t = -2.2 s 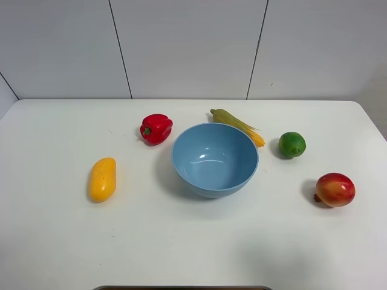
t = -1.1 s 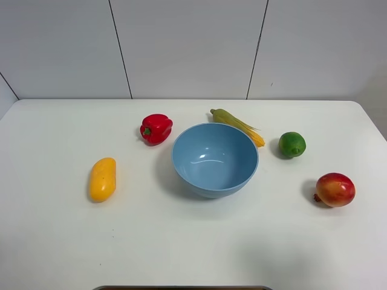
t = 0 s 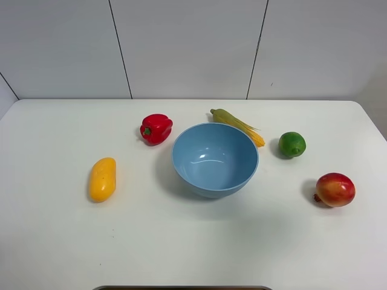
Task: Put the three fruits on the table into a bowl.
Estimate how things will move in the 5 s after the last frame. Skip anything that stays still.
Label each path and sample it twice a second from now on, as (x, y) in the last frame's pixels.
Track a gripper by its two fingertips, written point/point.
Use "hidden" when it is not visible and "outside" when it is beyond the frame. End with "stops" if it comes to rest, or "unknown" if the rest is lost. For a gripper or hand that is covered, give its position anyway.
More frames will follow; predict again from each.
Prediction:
red pomegranate: (335, 190) (335, 190) (335, 190) (335, 190) (334, 190) (332, 191) (330, 191) (327, 188) stops
right gripper: outside (366, 152)/(386, 149) (351, 157)/(386, 154) (332, 169)/(381, 166) (320, 181)/(370, 177) (312, 192)/(360, 187) (305, 202)/(350, 196) (304, 202)/(345, 198) (305, 199)/(343, 194) stops

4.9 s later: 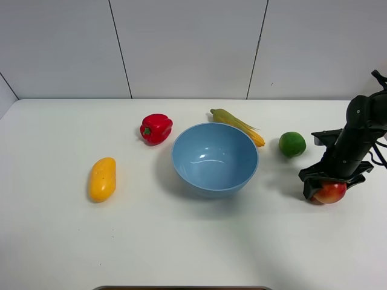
red pomegranate: (328, 187) (327, 187) (332, 169) (336, 151) (303, 127) (239, 122) (223, 145) (215, 168) stops
right gripper: (307, 199)/(342, 192) (305, 198)/(341, 191) (308, 179)/(347, 173) (310, 159)/(352, 154) (278, 136)/(319, 129) (216, 136)/(252, 124) (202, 151)/(240, 136) (197, 163)/(238, 146) (217, 138)/(256, 123) (236, 118)/(275, 104) (255, 126)/(295, 118)

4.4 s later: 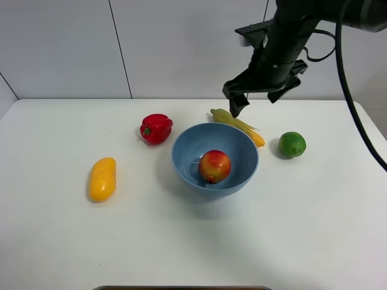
green lime: (292, 144) (292, 144) (292, 144) (292, 144) (292, 144) (292, 144) (293, 144) (294, 144) (295, 141) (293, 125) (271, 113)
right gripper: (234, 117)/(272, 102) (253, 125)/(292, 117) (272, 134)/(312, 131) (282, 141)/(321, 141) (279, 147)/(315, 144) (277, 150)/(310, 146) (278, 155)/(305, 150) (278, 154)/(304, 150) (279, 150)/(305, 145) (275, 135)/(304, 129) (252, 124)/(283, 114)

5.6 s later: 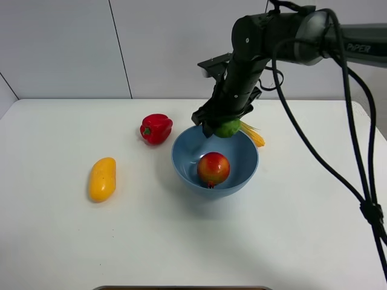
red pomegranate: (213, 169) (217, 170) (225, 174) stops
green lime: (226, 124) (213, 142) (196, 163) (200, 162) stops
right gripper: (207, 137)/(236, 123) (202, 148)/(230, 134) (200, 152)/(229, 138) (223, 116)/(259, 99) (271, 85)/(309, 73) outside outside outside outside outside outside

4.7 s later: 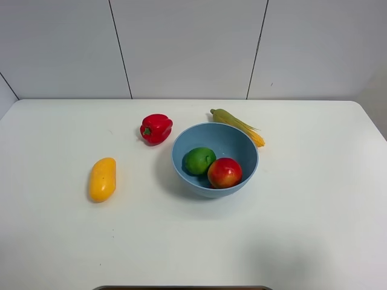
left gripper: outside outside outside outside (0, 162)/(2, 159) (30, 137)/(77, 135) (47, 152)/(92, 149) (64, 166)/(106, 164) (79, 179)/(118, 177) (83, 183)/(121, 182) (83, 179)/(121, 179)

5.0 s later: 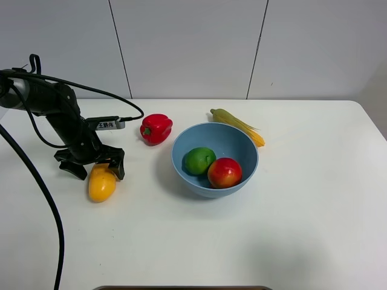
yellow mango: (103, 179) (99, 180) (97, 180) (95, 176) (93, 156) (109, 144) (148, 141) (186, 138) (191, 149) (195, 165) (197, 171)
left gripper: (83, 179)/(121, 179) (87, 179)/(115, 179) (88, 179)/(113, 180) (86, 175)/(112, 175) (84, 154)/(111, 153) (100, 140)/(127, 139) (138, 135)/(164, 134) (176, 130)/(201, 129) (171, 128)/(211, 127) (162, 125)/(209, 124) (118, 121)/(162, 121)

